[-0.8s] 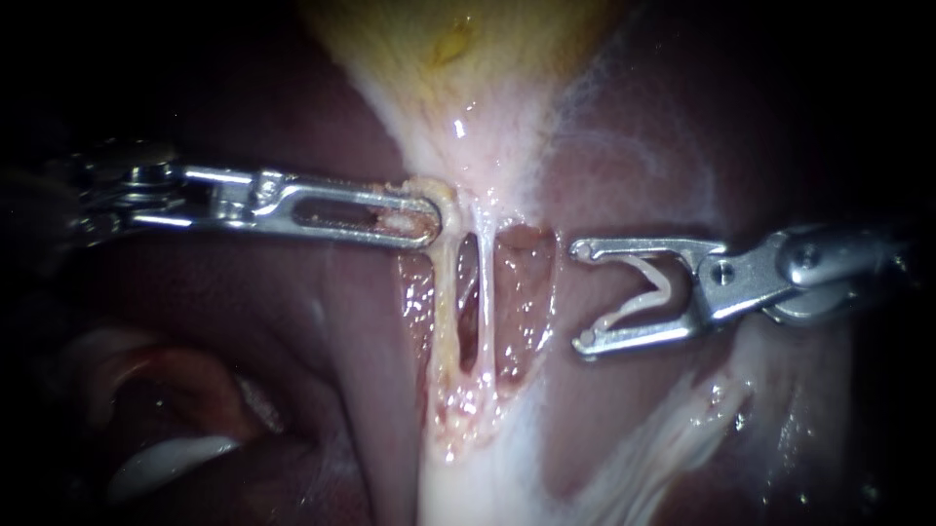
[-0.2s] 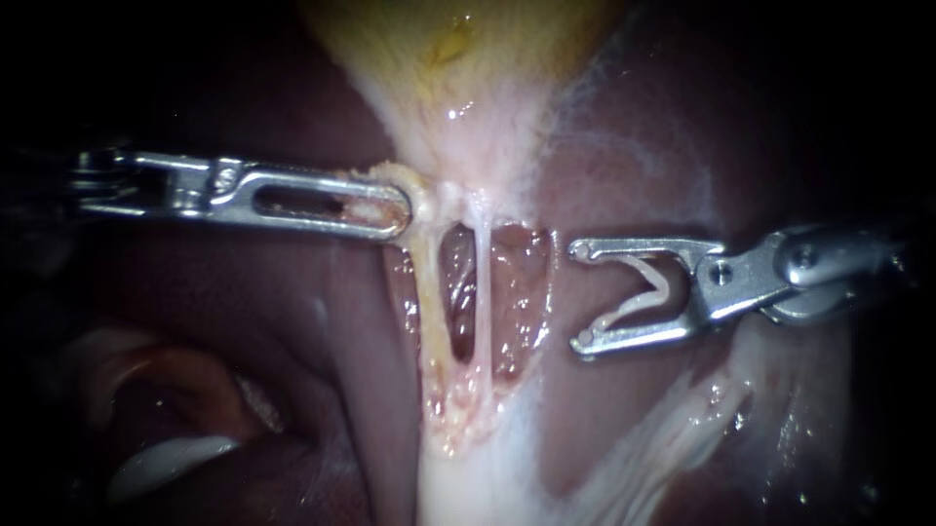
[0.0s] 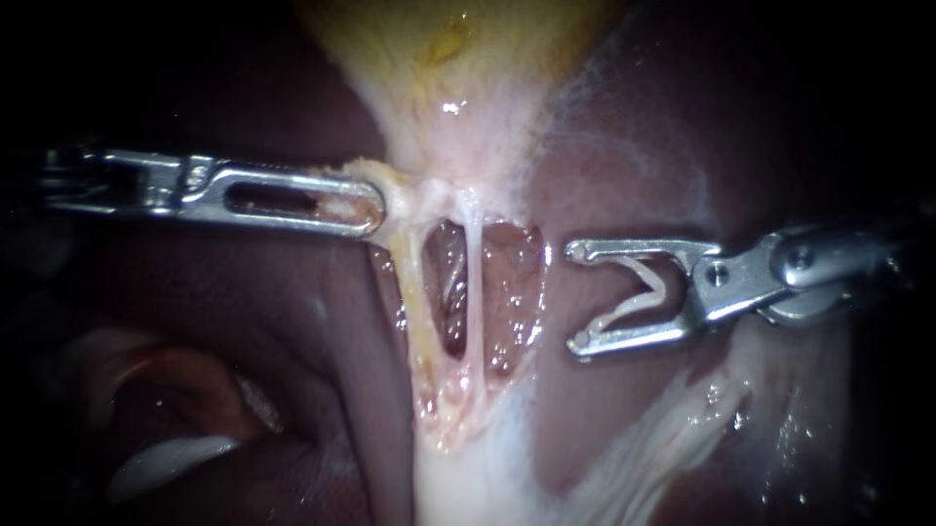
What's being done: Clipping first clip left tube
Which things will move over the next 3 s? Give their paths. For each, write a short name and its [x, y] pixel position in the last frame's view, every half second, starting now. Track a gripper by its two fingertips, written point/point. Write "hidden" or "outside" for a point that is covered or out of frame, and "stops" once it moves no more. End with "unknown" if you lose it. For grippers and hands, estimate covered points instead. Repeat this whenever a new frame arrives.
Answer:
white surgical clip: [622, 295] [566, 314] [499, 339] [462, 362] [424, 385] [407, 391] [402, 384]
right gripper: [567, 250]/[569, 349] [513, 269]/[515, 367] [455, 301]/[450, 390] [413, 328]/[414, 412] [371, 355]/[377, 434] [353, 370]/[359, 426] [351, 378]/[352, 397]

